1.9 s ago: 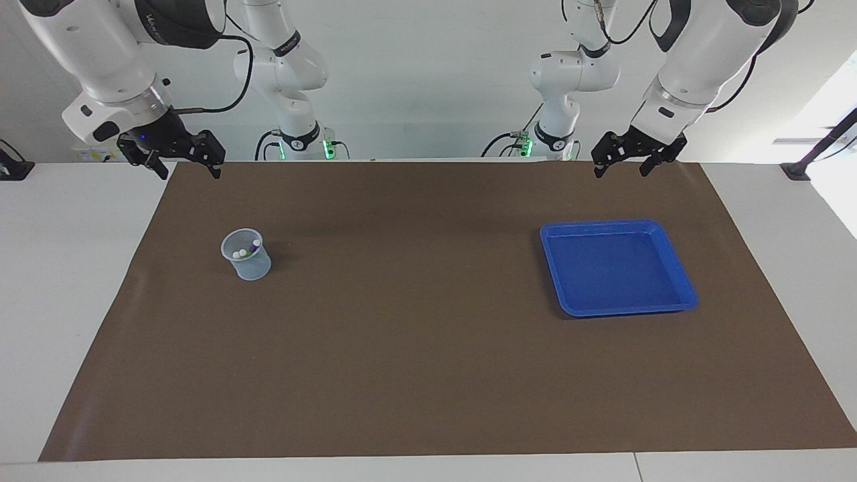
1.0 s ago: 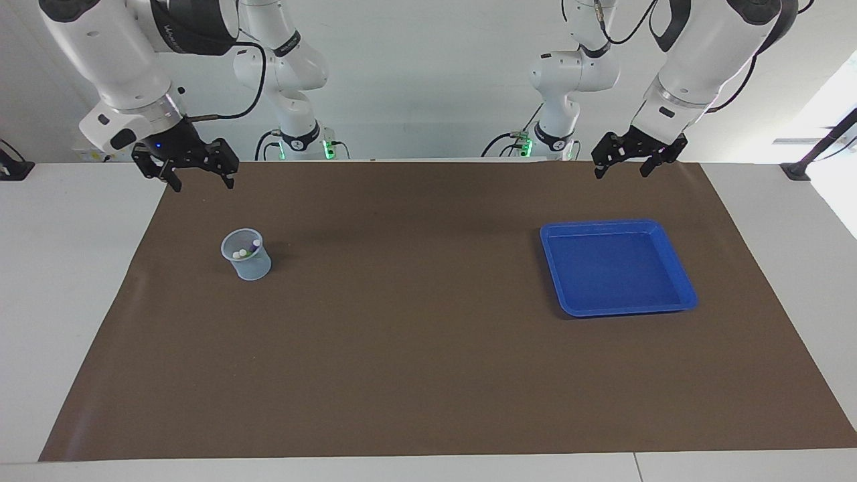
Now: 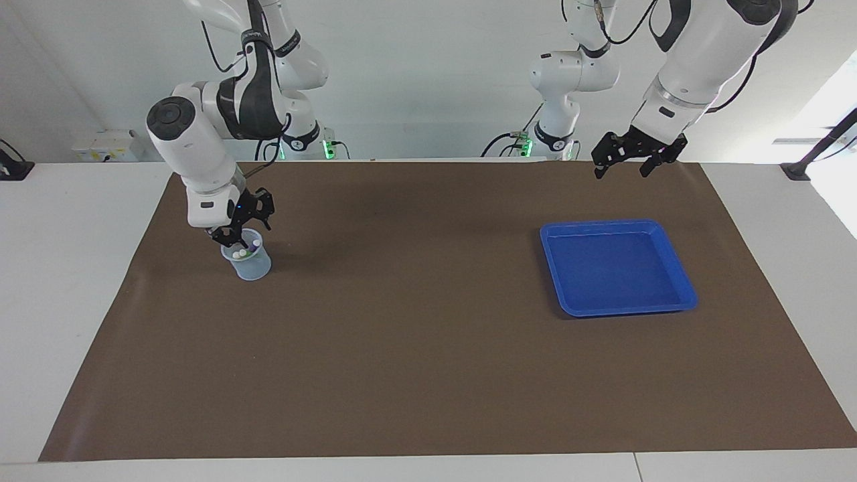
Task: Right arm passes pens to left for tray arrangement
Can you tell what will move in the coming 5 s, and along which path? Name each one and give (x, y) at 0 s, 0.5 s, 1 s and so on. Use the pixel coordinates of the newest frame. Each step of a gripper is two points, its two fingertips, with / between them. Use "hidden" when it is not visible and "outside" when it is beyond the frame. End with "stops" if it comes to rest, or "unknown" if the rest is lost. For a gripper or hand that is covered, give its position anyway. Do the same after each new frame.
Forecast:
purple pen: (253, 252) (253, 252) (253, 252) (253, 252) hidden (285, 221) (332, 214) (409, 208) (468, 206) (486, 200) (485, 201)
robot's left gripper: (600, 175)/(642, 173) (600, 175)/(642, 173) (599, 175)/(641, 173) (599, 175)/(641, 173) (599, 175)/(641, 173) (599, 175)/(641, 173) (599, 176)/(640, 173) (571, 180)/(596, 165) (528, 204)/(526, 173) (513, 225)/(500, 191) (493, 221)/(482, 187)
robot's right gripper: (246, 246)/(267, 229) (254, 249)/(271, 235) (255, 250)/(271, 236) (255, 248)/(267, 236) (257, 246)/(263, 241) (236, 230)/(243, 225) (335, 211)/(342, 208) (394, 211)/(401, 210) (448, 202)/(454, 202) (465, 196)/(470, 197) (464, 197)/(470, 198)

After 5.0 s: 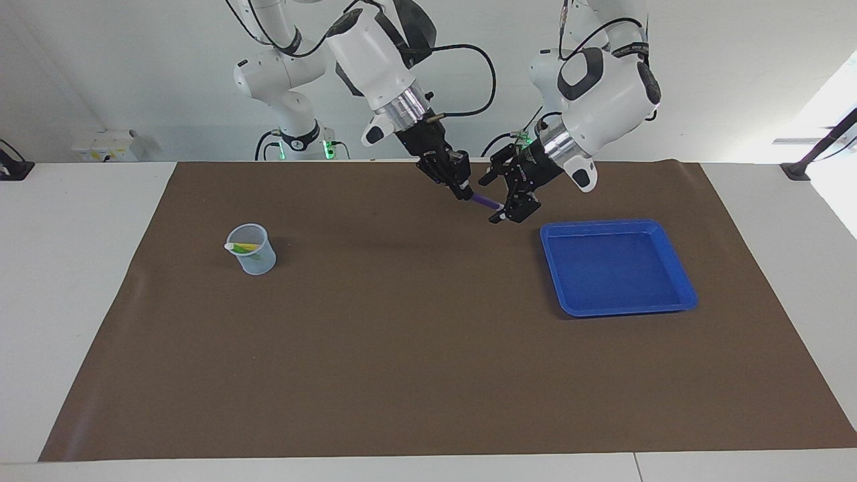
purple pen: (485, 201) (485, 201) (485, 200) (485, 197) (484, 196) (496, 200) (533, 212) (572, 228) (582, 248) (585, 259) (583, 260)
robot's left gripper: (493, 221)/(482, 187) (488, 218)/(479, 191) (484, 208)/(479, 192) (483, 205)/(481, 198) (482, 204)/(480, 197) (489, 207)/(488, 200) (526, 219)/(526, 214) (574, 235)/(579, 233) (583, 255)/(590, 255) (578, 259)/(585, 259) (575, 259)/(588, 259)
robot's right gripper: (464, 197)/(470, 198) (464, 197)/(470, 198) (464, 197)/(469, 197) (464, 194)/(469, 195) (457, 196)/(470, 196) (399, 202)/(434, 200) (282, 230)/(319, 215) (218, 263)/(248, 231) (229, 269)/(247, 239) (234, 260)/(247, 239) (231, 258)/(241, 242)

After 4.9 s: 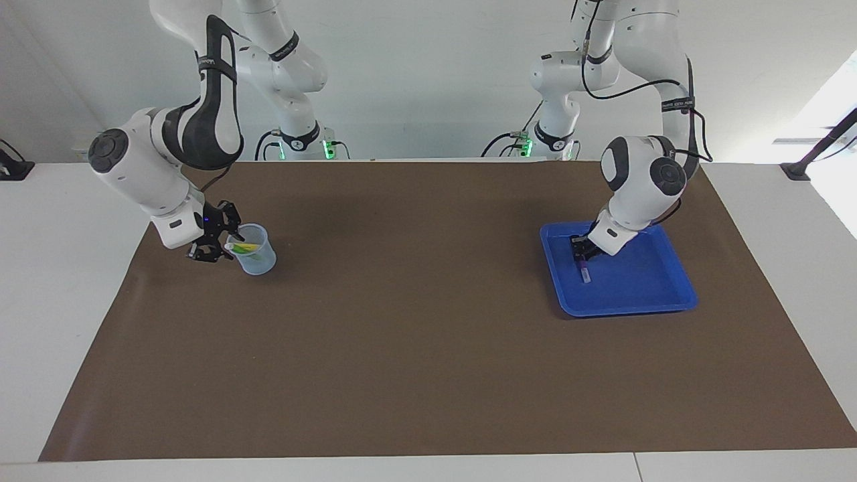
green pen: (246, 252) (246, 252) (245, 252) (244, 250) (244, 210) (313, 207) (382, 205) (450, 202) (457, 200) stops
robot's left gripper: (576, 259)/(586, 259) (567, 257)/(600, 257) (568, 258)/(601, 257) (578, 250)/(611, 249) (568, 225)/(599, 213) (551, 202)/(569, 181) (540, 206)/(539, 176) (496, 213)/(489, 178) (469, 210)/(468, 178) (463, 213)/(462, 185) (459, 213)/(459, 188)
robot's right gripper: (231, 258)/(241, 241) (232, 257)/(240, 244) (234, 252)/(238, 246) (230, 247)/(235, 240) (225, 202)/(230, 196) (310, 193)/(318, 188) (387, 195)/(393, 191) (433, 187)/(439, 185) (443, 184)/(449, 182) stops

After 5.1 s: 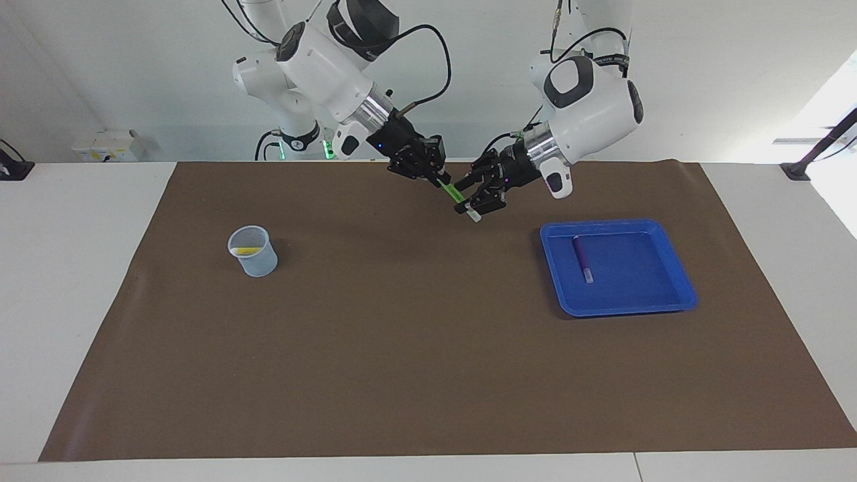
green pen: (459, 199) (458, 198) (461, 201) (467, 203) (489, 215) (537, 233) (582, 242) (614, 249) (617, 252) stops
robot's left gripper: (458, 212)/(457, 190) (455, 204)/(455, 198) (459, 208)/(458, 202) (465, 211)/(465, 205) (484, 221)/(483, 215) (545, 242)/(545, 237) (597, 245)/(600, 242) (612, 251)/(618, 250) (613, 253)/(619, 252) stops
robot's right gripper: (442, 184)/(449, 182) (440, 186)/(446, 184) (436, 187)/(451, 181) (386, 190)/(423, 181) (283, 199)/(325, 193) (226, 225)/(263, 225) (224, 240)/(252, 242) (226, 249)/(251, 251) (226, 251)/(248, 253) stops

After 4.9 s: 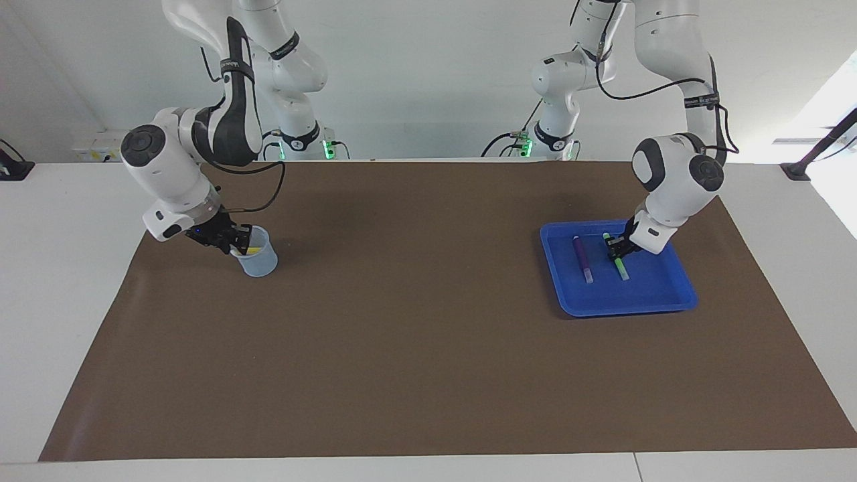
yellow pen: (250, 250) (247, 248) (238, 228) (266, 196) (373, 190) (432, 189) (469, 184) stops
robot's left gripper: (612, 259)/(618, 258) (608, 260)/(622, 257) (607, 259)/(637, 253) (587, 243)/(616, 229) (547, 226)/(558, 199) (527, 216)/(517, 178) (480, 208)/(470, 170) (469, 203)/(461, 167) (467, 201)/(461, 168) stops
robot's right gripper: (229, 252)/(245, 252) (234, 251)/(241, 251) (218, 226)/(226, 225) (255, 194)/(264, 191) (360, 187)/(368, 186) (419, 182)/(427, 182) (449, 175)/(456, 175) stops

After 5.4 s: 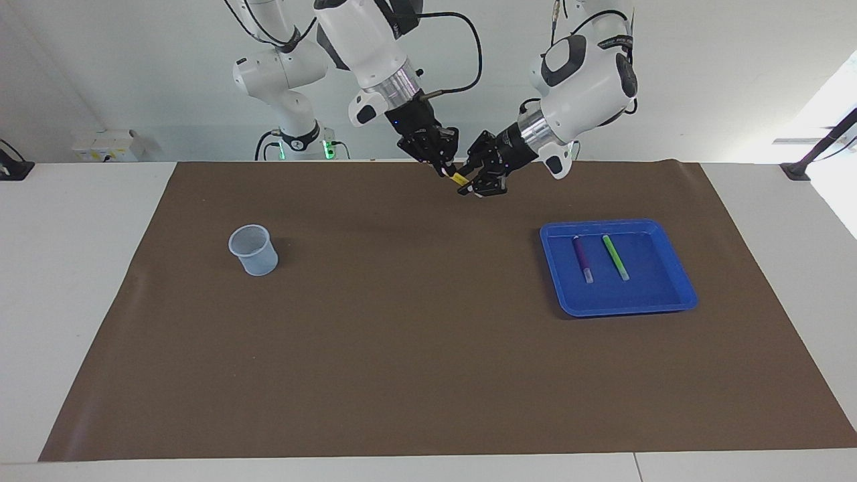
yellow pen: (463, 181) (463, 181) (464, 181) (468, 185) (519, 210) (591, 225) (620, 235) (636, 245) (634, 250) stops
robot's left gripper: (461, 194)/(458, 178) (460, 190)/(458, 184) (460, 190)/(459, 184) (464, 193)/(462, 187) (516, 220)/(516, 214) (584, 233)/(587, 230) (628, 240)/(634, 240) (632, 249)/(637, 248) (631, 255)/(636, 254) (624, 255)/(645, 252) (623, 254)/(653, 251)
robot's right gripper: (446, 174)/(453, 174) (446, 174)/(453, 173) (442, 174)/(456, 173) (407, 175)/(444, 172) (290, 195)/(330, 196) (220, 193)/(265, 194) (213, 206)/(256, 208) (194, 206)/(237, 209) (200, 206)/(245, 206) (191, 205)/(236, 206) (169, 206)/(216, 207)

